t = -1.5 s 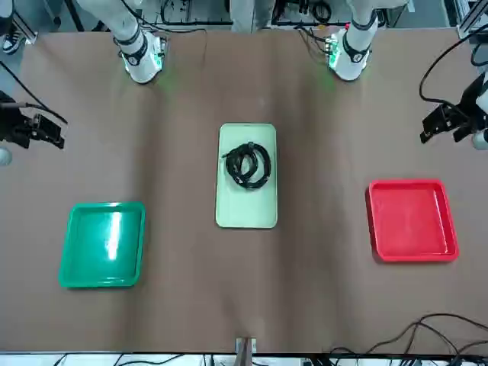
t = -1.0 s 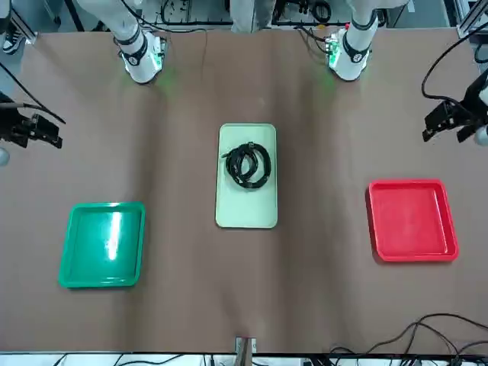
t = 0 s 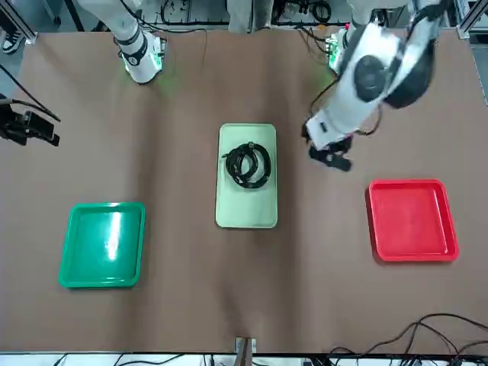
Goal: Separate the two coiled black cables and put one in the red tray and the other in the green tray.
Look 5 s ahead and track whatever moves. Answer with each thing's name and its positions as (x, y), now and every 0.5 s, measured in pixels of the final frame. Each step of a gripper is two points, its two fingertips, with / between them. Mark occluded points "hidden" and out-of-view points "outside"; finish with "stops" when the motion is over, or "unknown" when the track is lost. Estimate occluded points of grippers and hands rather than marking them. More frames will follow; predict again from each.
left gripper: (58, 145)/(24, 144) (78, 149)/(59, 150) (98, 154)/(93, 156) (131, 158)/(129, 161) (147, 140)/(142, 150) (150, 128)/(145, 140) (151, 119)/(147, 130) (152, 119)/(148, 130) stops
right gripper: (303, 140)/(314, 152) (282, 154)/(290, 164) (260, 168)/(266, 175) (250, 171)/(256, 179) (249, 172)/(255, 180) (248, 173)/(254, 181) (247, 174)/(253, 181) (243, 175)/(249, 182) (243, 175)/(247, 182) (243, 173)/(247, 178) (247, 179)/(251, 184)

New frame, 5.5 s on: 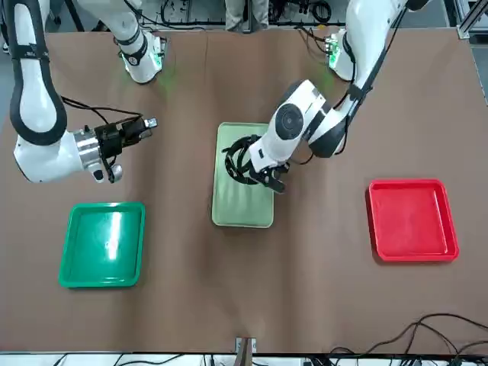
large coiled black cable: (247, 160) (235, 151) (222, 142) (213, 138) (209, 141) (207, 140) (219, 145) (236, 153) (281, 176) (337, 199) (376, 201)
small coiled black cable: (251, 158) (235, 149) (219, 140) (207, 136) (202, 138) (200, 138) (181, 150) (158, 166) (127, 198) (115, 220) (112, 225)
left gripper: (156, 121)/(152, 133) (167, 123)/(164, 136) (177, 125)/(176, 139) (188, 126)/(188, 142) (188, 133)/(188, 140) (188, 133)/(188, 140) (170, 142)/(170, 148) (148, 156)/(148, 161) (117, 186)/(117, 191) (106, 209)/(105, 214) (104, 214)/(103, 220)
right gripper: (247, 169)/(251, 175) (244, 156)/(247, 162) (241, 143)/(243, 149) (236, 136)/(238, 142) (232, 138)/(233, 144) (230, 137)/(232, 143) (240, 139)/(242, 145) (257, 144)/(258, 150) (301, 165)/(302, 171) (359, 188)/(361, 194) (396, 191)/(398, 197)

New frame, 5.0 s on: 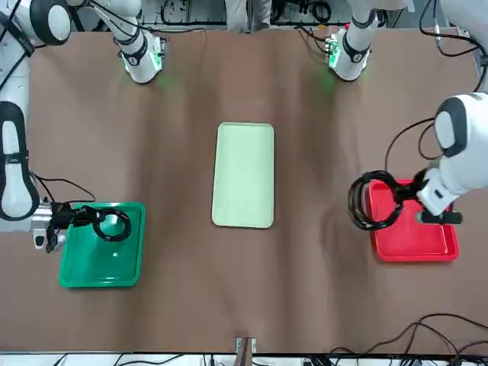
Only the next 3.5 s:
large coiled black cable: (376, 201) (411, 203) (419, 208) (420, 213) (421, 219) stops
left gripper: (104, 214)/(103, 220) (102, 219)/(101, 225) (89, 215)/(80, 220) (73, 209)/(54, 214) (57, 203)/(29, 207) (51, 184)/(19, 188) (48, 162)/(14, 165) (45, 139)/(8, 142)
right gripper: (396, 191)/(398, 197) (432, 193)/(434, 199) (439, 198)/(441, 204) (439, 203)/(440, 209) (438, 209)/(440, 215) (435, 194)/(446, 198) (431, 175)/(453, 176) (426, 156)/(460, 155)

